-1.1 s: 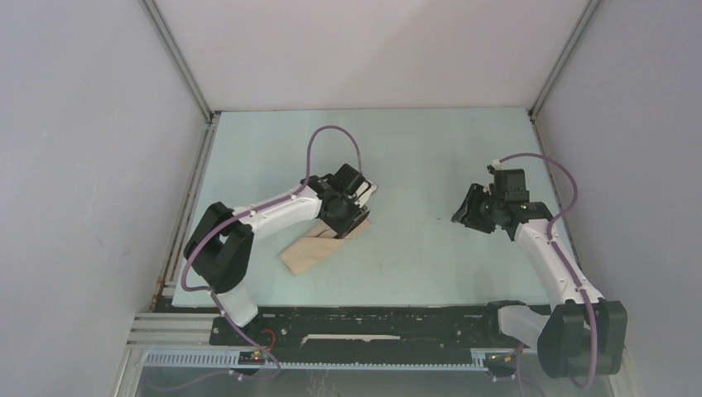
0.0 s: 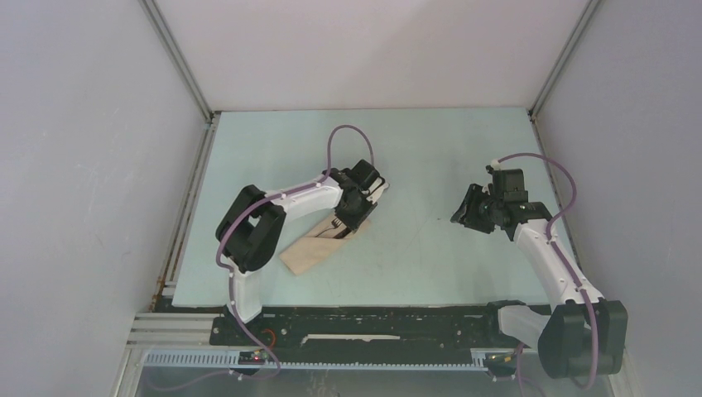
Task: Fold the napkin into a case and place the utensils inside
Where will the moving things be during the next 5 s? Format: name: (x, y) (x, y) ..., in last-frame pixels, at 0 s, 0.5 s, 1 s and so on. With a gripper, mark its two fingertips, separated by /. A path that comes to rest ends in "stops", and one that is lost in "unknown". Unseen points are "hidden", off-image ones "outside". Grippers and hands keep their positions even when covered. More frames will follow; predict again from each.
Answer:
black knife: (352, 227) (351, 227) (349, 228) (351, 227) (352, 227) (351, 226) (348, 228) (342, 232) (336, 238) stops
robot's left gripper: (350, 226)/(355, 230) (352, 226)/(354, 228) (344, 230)/(347, 233) (350, 221)/(356, 225) (351, 224)/(357, 228) (353, 224)/(356, 226) (347, 227)/(350, 230) (344, 229)/(347, 231) (340, 234)/(343, 237) (340, 217)/(352, 226) (274, 118)/(301, 135)
robot's right gripper: (452, 219)/(464, 224) (452, 220)/(463, 224) (451, 220)/(462, 224) (450, 220)/(461, 225) (450, 220)/(461, 225) (450, 220)/(462, 224) (450, 221)/(461, 225) (449, 221)/(461, 225) (449, 221)/(461, 225) (443, 220)/(460, 224) (500, 175)/(533, 170)

